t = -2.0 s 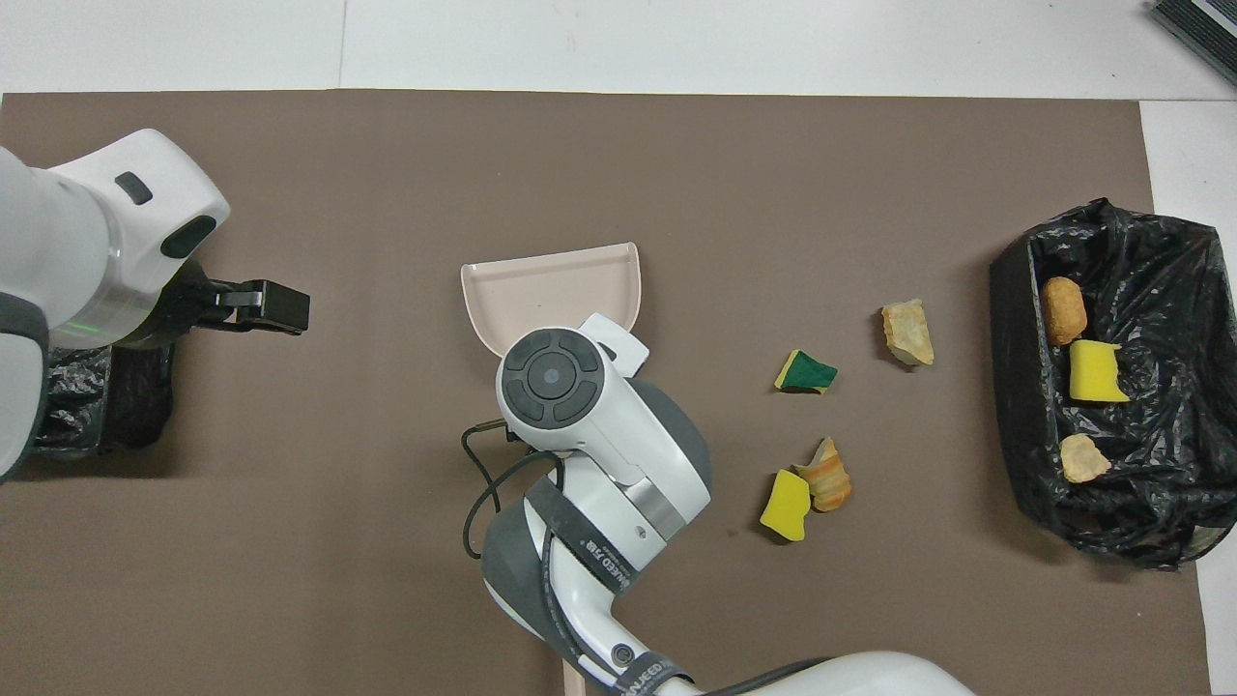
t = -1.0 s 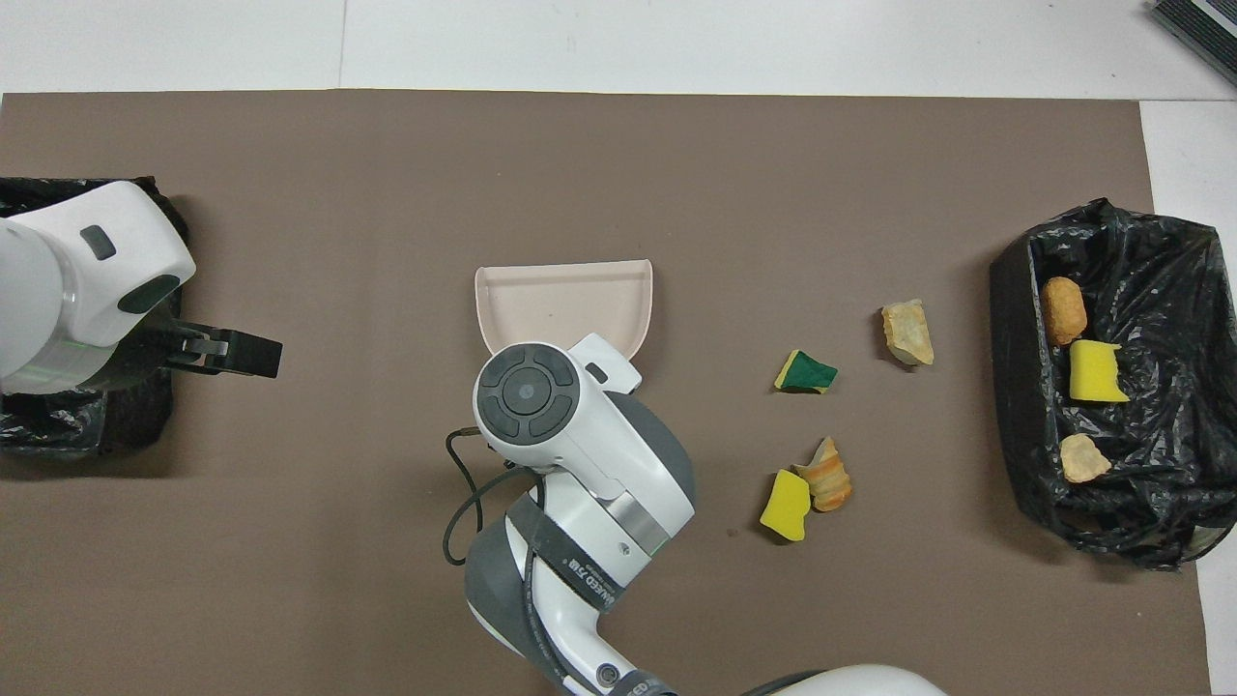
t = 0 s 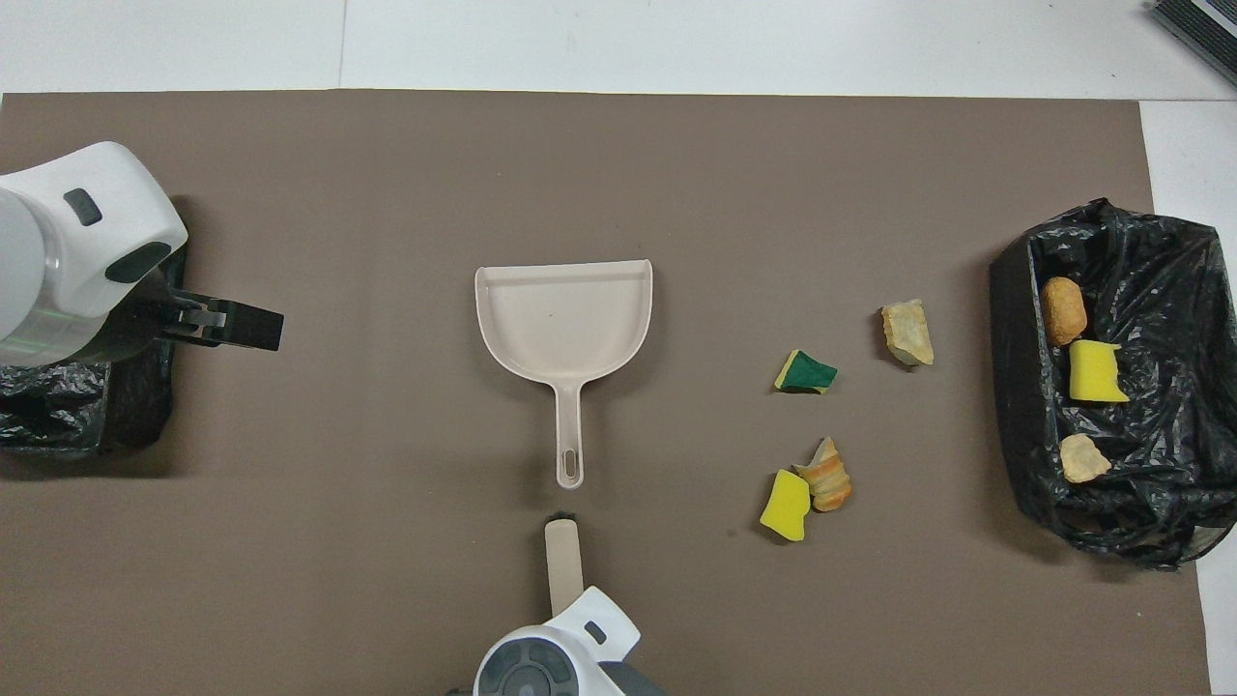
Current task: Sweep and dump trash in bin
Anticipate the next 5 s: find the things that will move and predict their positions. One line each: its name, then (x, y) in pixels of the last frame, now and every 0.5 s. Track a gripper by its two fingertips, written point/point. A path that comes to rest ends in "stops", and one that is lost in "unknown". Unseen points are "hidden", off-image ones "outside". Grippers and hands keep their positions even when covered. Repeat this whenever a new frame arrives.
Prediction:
beige dustpan: (564, 338) (564, 338) (564, 338) (564, 338) (564, 340) (578, 326) (574, 327) (585, 391) (607, 464) (626, 508) (630, 522)
beige hand brush: (568, 619) (573, 625) (611, 616) (747, 579) (879, 499) (949, 386) (941, 331) (903, 361) (845, 416) (782, 450) (706, 488)
green and yellow sponge piece: (804, 373) (804, 373) (804, 373) (804, 373) (804, 373) (804, 373) (804, 373) (797, 375) (772, 382) (724, 392) (649, 422)
pale bread chunk: (906, 333) (906, 333) (906, 333) (906, 333) (906, 333) (906, 333) (901, 338) (871, 365) (809, 415) (743, 448) (663, 491)
robot's left gripper: (269, 332)/(163, 318) (403, 346)/(307, 327) (554, 393)/(474, 379) (592, 428)/(521, 419) (584, 427)/(533, 420) (566, 418)/(542, 413) (518, 396)/(497, 383) (517, 462)/(502, 441) (521, 540)/(510, 516) (528, 559)/(519, 534) (535, 579)/(527, 554)
robot's right gripper: (603, 674)/(527, 676) outside outside (763, 677)/(739, 677) (914, 580)/(891, 583) (994, 460)/(972, 466) (998, 373)/(978, 382) (937, 434)/(918, 442) (865, 495)/(846, 500) (820, 515)/(800, 519) (744, 562)/(726, 570)

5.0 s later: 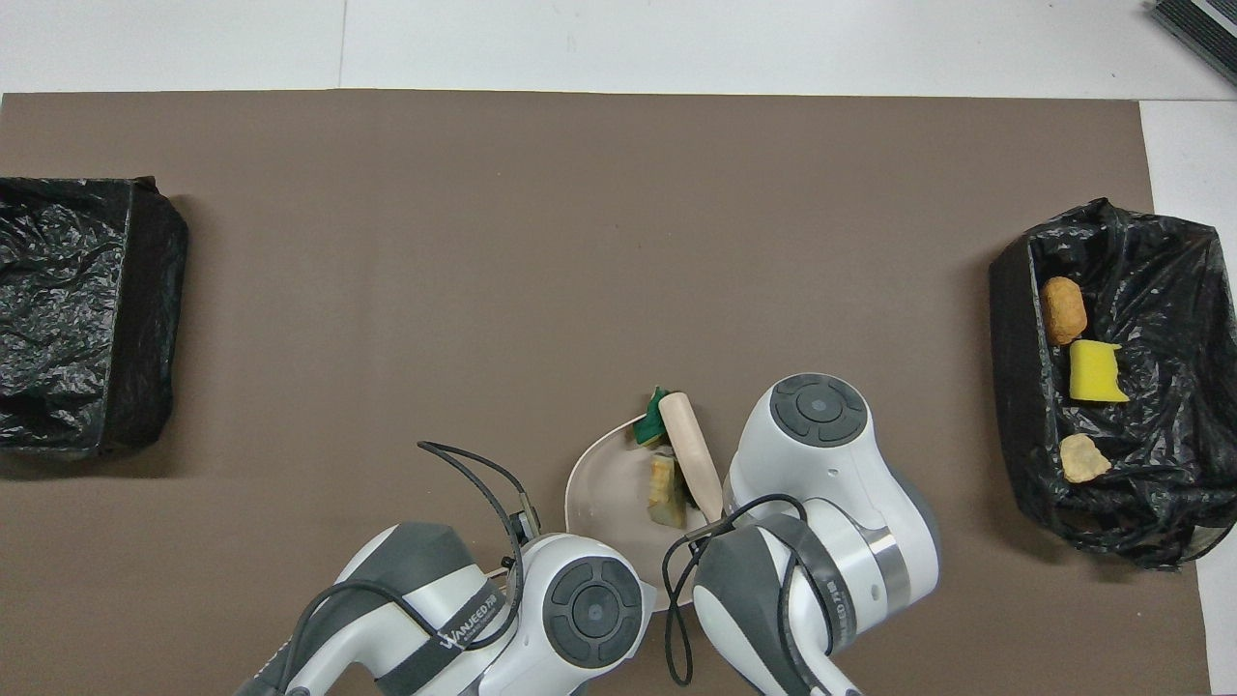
beige dustpan: (630, 522) (626, 524) (626, 524) (627, 533) (629, 542) (628, 543) (614, 525) (588, 489) (535, 439) (397, 374) (188, 324)
beige hand brush: (705, 485) (715, 517) (822, 518) (885, 536) (862, 560) (777, 574) (720, 581) (755, 559) (829, 499) (837, 442) (754, 435)
green and yellow sponge piece: (653, 418) (612, 459) (611, 460) (613, 468) (616, 478) (614, 479) (600, 461) (573, 427) (524, 380) (399, 311) (191, 256)
pale bread chunk: (667, 489) (631, 514) (630, 514) (631, 522) (635, 532) (625, 533) (599, 519) (565, 492) (510, 448) (371, 382) (153, 326)
orange striped bread piece: hidden hidden (806, 493) (824, 494) (811, 500) (727, 515) (649, 513) (616, 483) (566, 439) (434, 380) (222, 334)
yellow sponge piece: hidden hidden (779, 537) (779, 537) (767, 542) (705, 567) (643, 569) (612, 535) (557, 491) (414, 435) (194, 391)
robot's left gripper: (536, 579)/(528, 554) (531, 576)/(522, 551) (530, 576)/(522, 551) (532, 583)/(523, 558) (534, 597)/(526, 572) (535, 600)/(527, 575) (524, 587)/(514, 563) (501, 549)/(490, 525) (445, 500)/(435, 476) (298, 412)/(291, 385) (36, 355)/(31, 324)
robot's right gripper: (746, 556)/(727, 564) (778, 587)/(760, 598) (882, 571)/(863, 577) (924, 603)/(904, 604) (890, 644)/(868, 643) (807, 656)/(786, 657) (736, 664)/(718, 670) (787, 647)/(768, 655) (883, 567)/(863, 572) (886, 510)/(865, 514) (782, 501)/(760, 504)

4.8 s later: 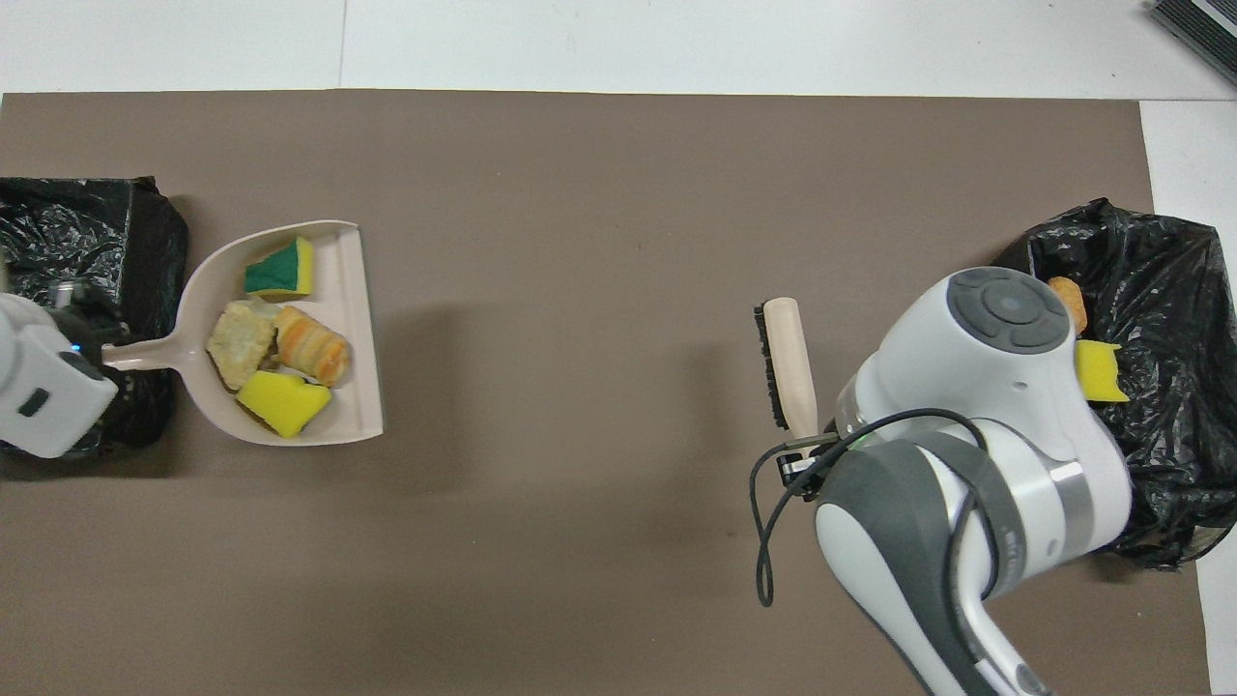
beige dustpan: (271, 336) (56, 304) (0, 300) hidden hidden hidden (171, 298) (417, 312) (555, 311) (588, 302) (593, 299)
beige hand brush: (796, 412) (686, 471) (625, 541) (611, 574) stops
green and yellow sponge piece: (280, 269) (49, 237) hidden hidden (91, 238) (91, 238) hidden hidden (91, 238) stops
pale bread chunk: (242, 340) (12, 304) hidden hidden (99, 305) (99, 305) hidden hidden (99, 305) stops
orange striped bread piece: (311, 346) (82, 316) (8, 319) (26, 331) (58, 338) (58, 338) hidden hidden (58, 338) stops
yellow sponge piece: (284, 402) (51, 374) hidden hidden (44, 410) stops
robot's left gripper: (137, 372)/(133, 342) outside outside outside outside outside (10, 334)/(1, 301) (349, 389)/(330, 368) (503, 397)/(478, 386) (563, 391)/(537, 385) (590, 399)/(565, 395)
robot's right gripper: (833, 487)/(811, 491) (712, 550)/(689, 552) (637, 630)/(615, 633) (627, 662)/(606, 664) (648, 641)/(593, 643) (766, 523)/(683, 528) (897, 425)/(816, 442) (974, 378)/(889, 397) (1140, 342)/(1046, 344) outside/(1128, 340) (1230, 344)/(1119, 342)

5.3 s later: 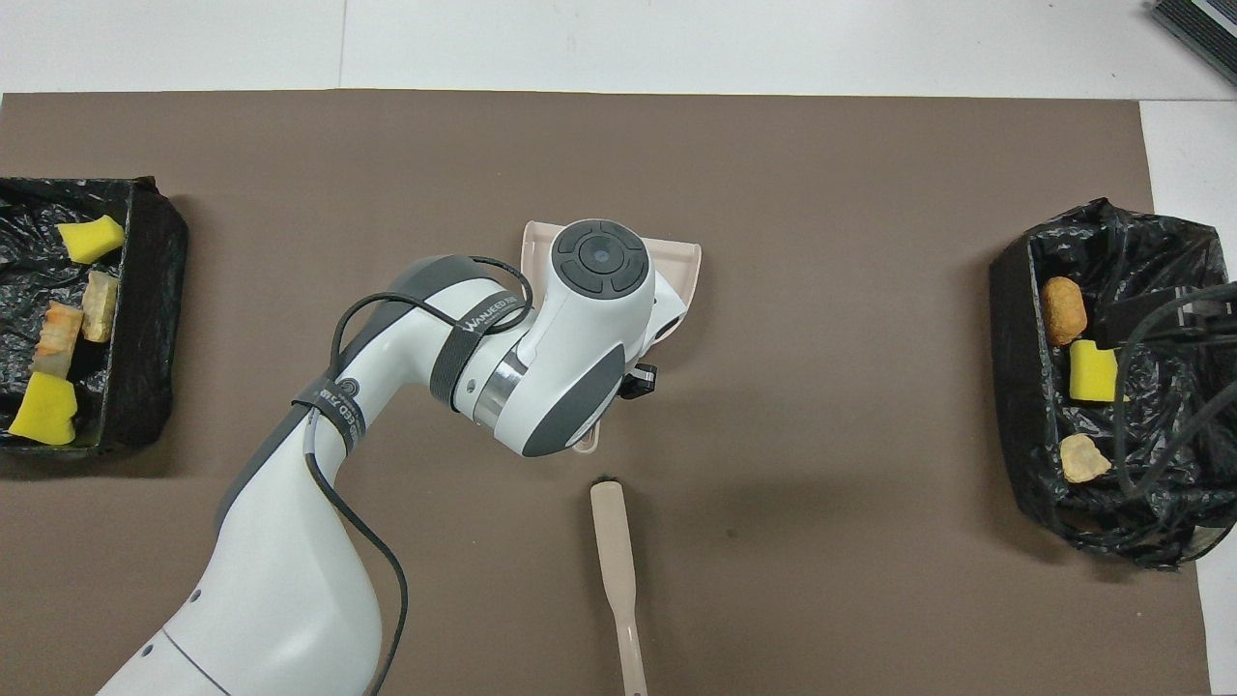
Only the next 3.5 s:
robot's left gripper: (603, 394)/(578, 390) (609, 392)/(563, 386) (515, 337)/(439, 328) (384, 349)/(304, 333) (283, 365)/(182, 343) (189, 319)/(75, 300) (194, 312)/(80, 291) (174, 331)/(60, 314)

